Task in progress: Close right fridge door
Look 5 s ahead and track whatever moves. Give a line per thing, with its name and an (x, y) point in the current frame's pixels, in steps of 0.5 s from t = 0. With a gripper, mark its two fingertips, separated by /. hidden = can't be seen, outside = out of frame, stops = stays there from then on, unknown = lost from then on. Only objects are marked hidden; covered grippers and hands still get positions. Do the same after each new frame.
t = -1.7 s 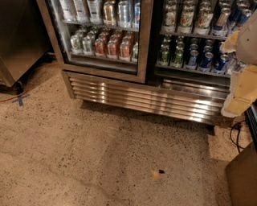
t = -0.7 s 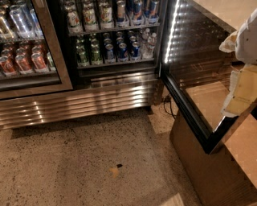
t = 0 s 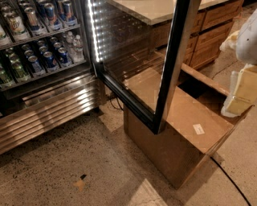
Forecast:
steel-framed glass fridge door: (143, 55) (143, 55) (133, 55) (118, 56) (103, 56) stops
robot gripper: (227, 114)/(221, 48) (225, 111)/(220, 46) (226, 109)/(223, 43) (228, 107)/(230, 38) (230, 106)/(236, 33) (219, 105)/(225, 37) (212, 96)/(217, 33) (208, 86)/(212, 27) (201, 95)/(203, 41) (194, 105)/(193, 58) (190, 112)/(190, 66)

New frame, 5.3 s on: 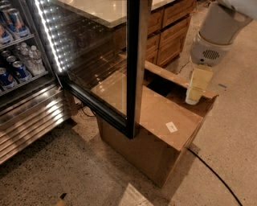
steel-framed glass fridge door: (103, 56) (103, 56) (103, 56) (103, 56) (103, 56) (108, 57) (125, 58) stops
robot gripper: (190, 103)/(191, 58) (190, 79)/(192, 35) (188, 70)/(191, 28) (184, 71)/(188, 31) (177, 82)/(180, 45) (173, 89)/(176, 54) (174, 89)/(177, 54) (179, 88)/(184, 53) (184, 87)/(191, 52) (185, 83)/(194, 49) (180, 74)/(190, 42)

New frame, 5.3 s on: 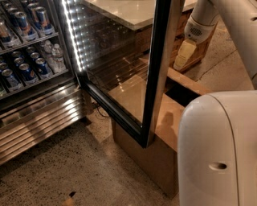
steel-framed glass fridge door: (125, 58) (118, 66) (131, 63) (153, 56) (186, 48) (204, 56) (194, 54) (196, 57) (197, 58) stops
robot gripper: (177, 68)/(186, 37) (172, 72)/(179, 42) (170, 73)/(177, 43) (170, 74)/(177, 43) (170, 74)/(177, 43) (170, 73)/(178, 43) (171, 74)/(178, 43) (170, 74)/(177, 44) (169, 75)/(177, 44) (170, 77)/(177, 47) (177, 78)/(187, 47)

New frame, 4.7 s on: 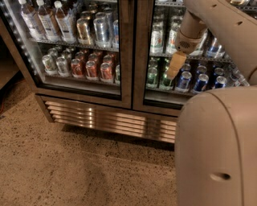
steel-framed glass fridge door: (197, 58) (197, 60) (197, 63) (197, 62) (196, 62) (196, 61) (196, 61) (196, 61) (196, 62) (200, 64) (210, 72)
robot gripper: (170, 78)/(177, 48) (178, 82)/(188, 51) (180, 94)/(192, 61) (179, 91)/(190, 58) (179, 89)/(189, 56) (178, 89)/(189, 55) (178, 87)/(188, 54) (178, 88)/(187, 54) (178, 80)/(185, 49) (179, 72)/(184, 45) (182, 70)/(185, 45)

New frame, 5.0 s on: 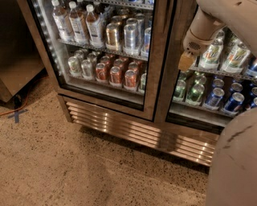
robot gripper: (182, 70)/(185, 45) (179, 71)/(184, 46) (178, 73)/(182, 49) (179, 76)/(183, 53) (180, 83)/(184, 61) (181, 92)/(185, 70) (183, 101)/(188, 79) (184, 103)/(190, 81) (190, 101)/(200, 78) (188, 95)/(197, 72) (186, 106)/(195, 68)

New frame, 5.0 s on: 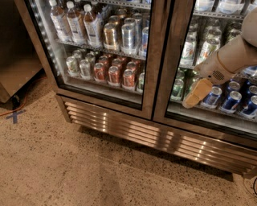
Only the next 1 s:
steel-framed glass fridge door: (208, 71) (207, 66) (206, 64)

